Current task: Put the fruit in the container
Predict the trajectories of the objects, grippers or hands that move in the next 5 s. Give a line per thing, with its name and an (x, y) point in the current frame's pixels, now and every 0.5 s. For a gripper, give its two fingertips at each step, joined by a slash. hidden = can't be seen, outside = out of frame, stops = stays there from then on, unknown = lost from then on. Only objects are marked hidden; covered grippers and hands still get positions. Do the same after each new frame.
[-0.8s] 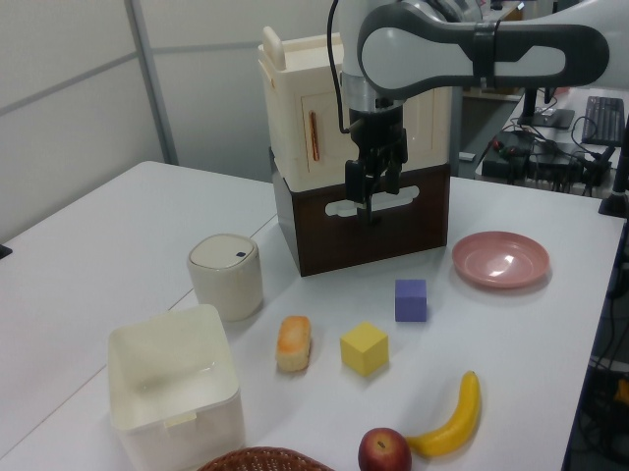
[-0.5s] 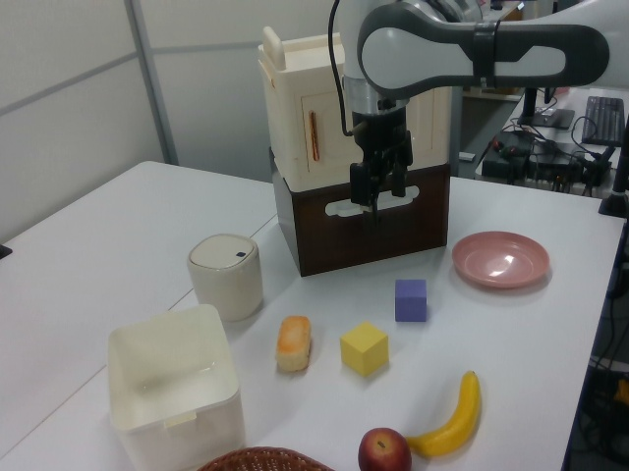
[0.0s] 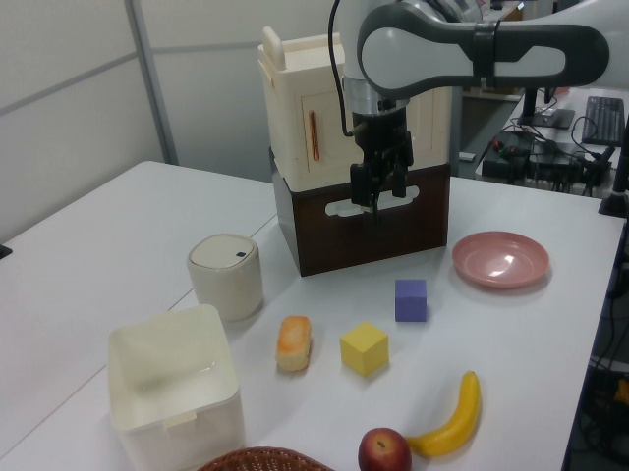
red apple: (384, 453) (384, 453) (384, 453) (384, 453) (384, 453) (384, 453) (384, 453) (384, 453) (384, 453) (384, 452) (369, 425)
gripper: (399, 197)/(373, 223) (430, 221)/(407, 250) (438, 282)/(424, 318) (435, 292)/(422, 329) (434, 292)/(422, 329) (428, 300)/(423, 337) (383, 370)/(389, 414) (379, 403)/(396, 447) (375, 427)/outside (376, 434)/(393, 469) (369, 411)/(382, 446)

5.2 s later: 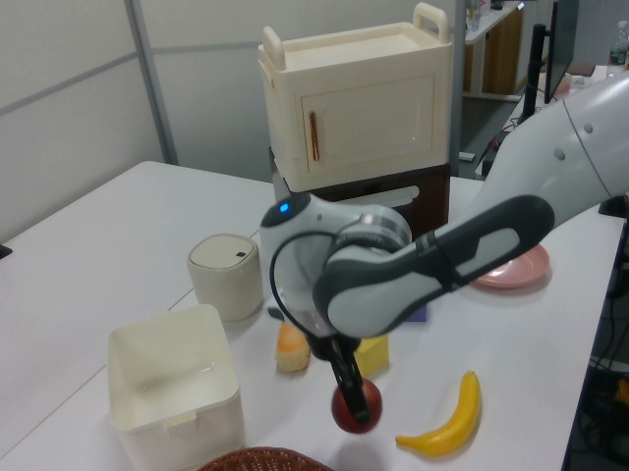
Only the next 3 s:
red apple: (357, 405) (297, 337) (210, 315) (159, 378) (135, 394) (134, 403) (134, 416)
cream open plastic container: (176, 391) (176, 391) (176, 391) (166, 393) (156, 395) stops
gripper: (354, 384)/(364, 419) (302, 318)/(303, 352) (220, 292)/(208, 325) (221, 301)/(210, 344) (252, 286)/(241, 327) (321, 232)/(308, 268) (384, 180)/(360, 208)

